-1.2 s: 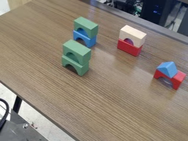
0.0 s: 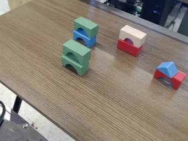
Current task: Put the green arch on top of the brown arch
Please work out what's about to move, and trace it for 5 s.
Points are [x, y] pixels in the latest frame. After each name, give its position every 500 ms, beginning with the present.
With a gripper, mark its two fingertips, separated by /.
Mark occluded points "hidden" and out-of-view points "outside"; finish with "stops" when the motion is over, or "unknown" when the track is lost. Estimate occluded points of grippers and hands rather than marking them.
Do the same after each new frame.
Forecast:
green arch block: [86, 27] [86, 27] [86, 27] [86, 27] [86, 27] [86, 27] [86, 28] [96, 16] [119, 5] [135, 6] [137, 11]
black robot gripper: outside outside [80, 16]/[96, 11] [80, 20]/[95, 12] [81, 23]/[95, 15] [81, 27]/[95, 18] [82, 31]/[93, 23] [93, 22]/[101, 15] [116, 10]/[123, 3] [132, 12]/[138, 5] [135, 16]/[141, 9]

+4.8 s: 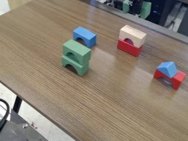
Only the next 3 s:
green arch block: [137, 8] [138, 14] [135, 22] [137, 22] stops
black robot gripper: [135, 14]/[140, 6] [136, 20]/[142, 12] [134, 27]/[140, 20] [135, 27]/[141, 20] stops

